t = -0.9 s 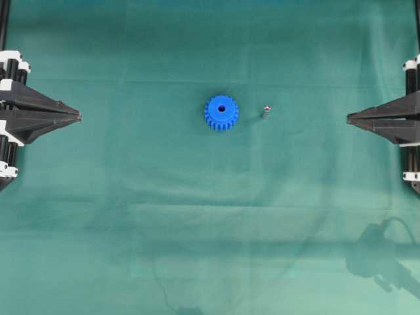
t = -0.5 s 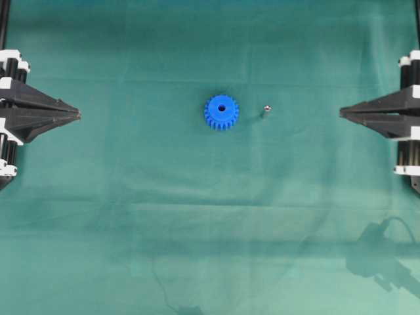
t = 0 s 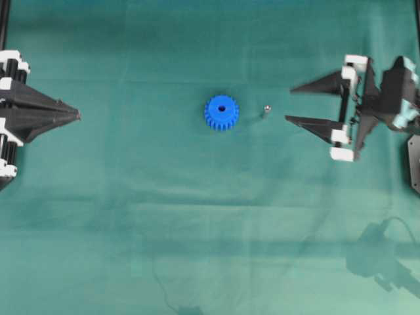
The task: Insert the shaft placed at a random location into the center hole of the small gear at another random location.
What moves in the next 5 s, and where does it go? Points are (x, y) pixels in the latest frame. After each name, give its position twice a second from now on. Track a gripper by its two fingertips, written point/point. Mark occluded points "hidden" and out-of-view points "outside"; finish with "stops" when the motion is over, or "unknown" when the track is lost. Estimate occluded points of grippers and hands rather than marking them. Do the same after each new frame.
small metal shaft: (266, 112) (266, 112) (266, 109) (267, 105) (268, 101) (249, 100) (219, 101) (218, 106) (218, 107) (220, 103) (221, 103)
robot's left gripper: (54, 118)/(54, 122) (56, 120)/(56, 124) (58, 118)/(57, 122) (59, 118)/(59, 122) stops
robot's right gripper: (281, 120)/(286, 83) (251, 113)/(260, 83) (252, 108)/(258, 91) (252, 106)/(255, 96) (255, 97)/(258, 86) (238, 102)/(241, 90) (199, 99)/(202, 87) (200, 105)/(203, 94) (200, 105)/(203, 94) (202, 100)/(206, 88) (204, 100)/(207, 89)

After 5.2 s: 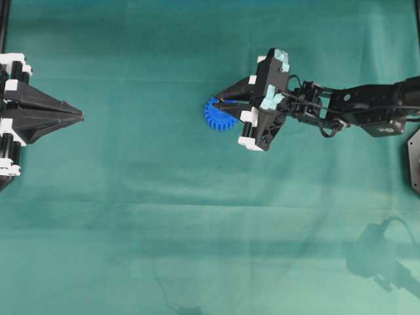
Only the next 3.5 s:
robot's right gripper: (204, 103)/(207, 92) (204, 104)/(207, 93) (204, 107)/(208, 97) (204, 110)/(209, 95) (197, 113)/(209, 79) (207, 102)/(218, 64) (268, 113)/(277, 73) (314, 123)/(319, 82)

